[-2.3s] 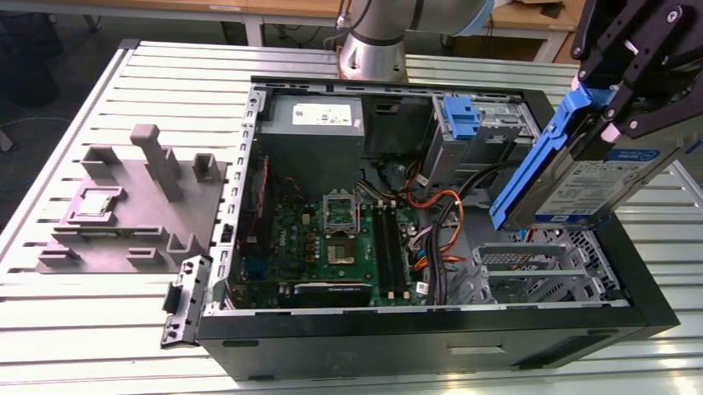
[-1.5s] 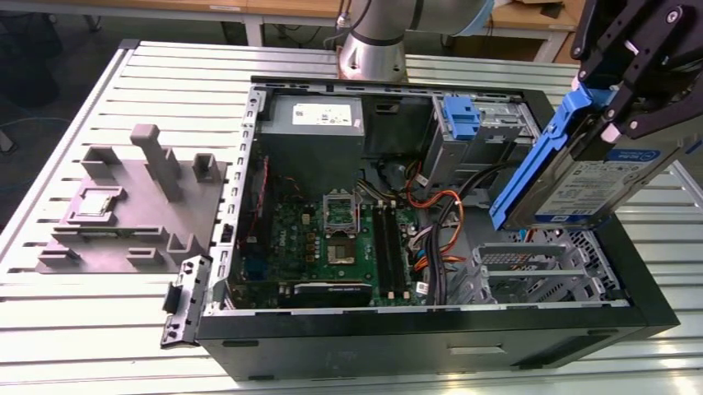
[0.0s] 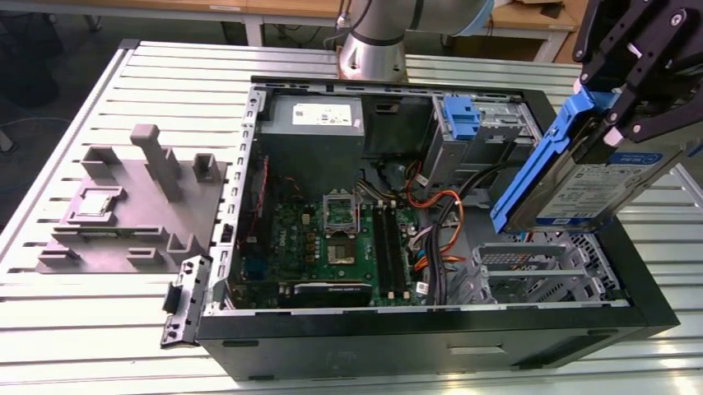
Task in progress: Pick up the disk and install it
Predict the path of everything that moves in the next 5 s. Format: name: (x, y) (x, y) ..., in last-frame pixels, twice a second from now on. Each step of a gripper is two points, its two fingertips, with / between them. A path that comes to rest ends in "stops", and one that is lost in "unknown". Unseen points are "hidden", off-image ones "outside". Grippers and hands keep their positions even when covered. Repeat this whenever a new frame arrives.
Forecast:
hard disk in blue caddy: (591, 167) (595, 173) (596, 177) (596, 177) (592, 182) (587, 187) (582, 190) (582, 190) (581, 193) (579, 196) (575, 201)
gripper: (569, 129)/(584, 155) (572, 135)/(588, 162) (575, 140)/(591, 167) (575, 140)/(591, 167) (573, 143)/(589, 171) (567, 151)/(582, 178) (564, 156)/(578, 183) (563, 156)/(578, 183) (564, 157)/(578, 184) (561, 161)/(575, 188) (558, 166)/(571, 193)

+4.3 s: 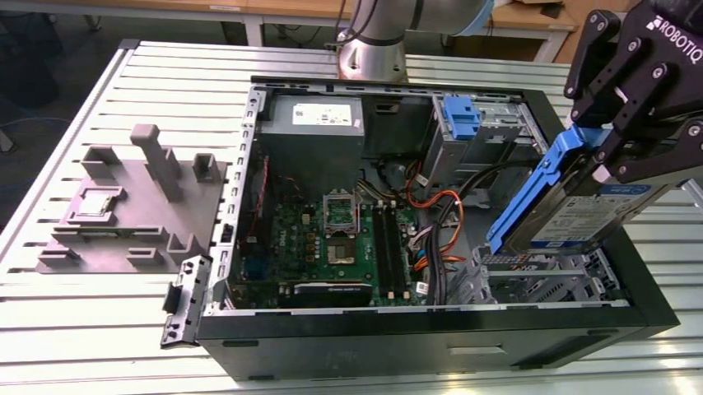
hard disk in blue caddy: (580, 194) (577, 199) (573, 203) (570, 208) (567, 212) (564, 216) (562, 220) (561, 222) (555, 229) (525, 265) (513, 280)
gripper: (562, 159)/(577, 186) (559, 164)/(573, 191) (556, 169)/(569, 195) (553, 173)/(566, 200) (550, 177)/(562, 204) (547, 181)/(559, 207) (544, 184)/(556, 210) (542, 187)/(554, 213) (542, 187)/(554, 213) (541, 184)/(556, 216) (536, 186)/(553, 225)

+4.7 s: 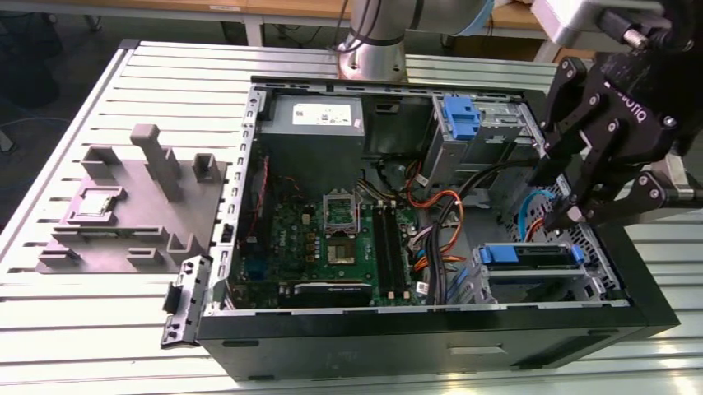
gripper: (539, 182)/(556, 221) (534, 189)/(551, 227) (533, 206)/(540, 222) (532, 219)/(532, 220) (528, 225)/(528, 225) (526, 228)/(526, 228) (526, 228)/(527, 228) (526, 228)/(527, 228) (533, 228)/(533, 228) (542, 229)/(542, 230) (543, 231)/(544, 231)

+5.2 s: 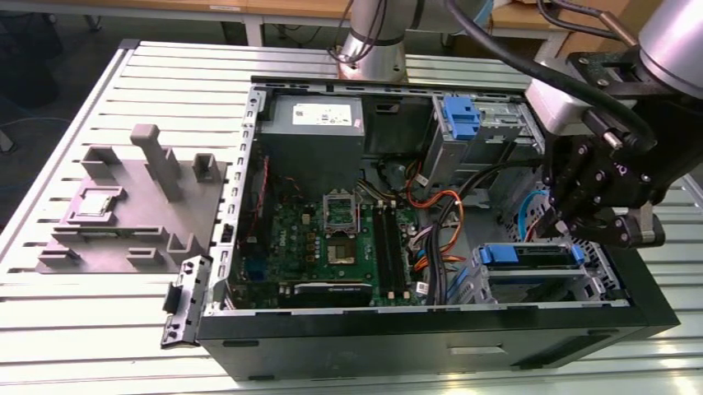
gripper: (546, 231)/(546, 231) (553, 229)/(553, 229) (560, 225)/(560, 225) (564, 221)/(564, 222) (567, 218)/(568, 218) (569, 216)/(569, 216) (568, 216)/(568, 217) (570, 214)/(570, 214) (575, 210)/(575, 210) stops

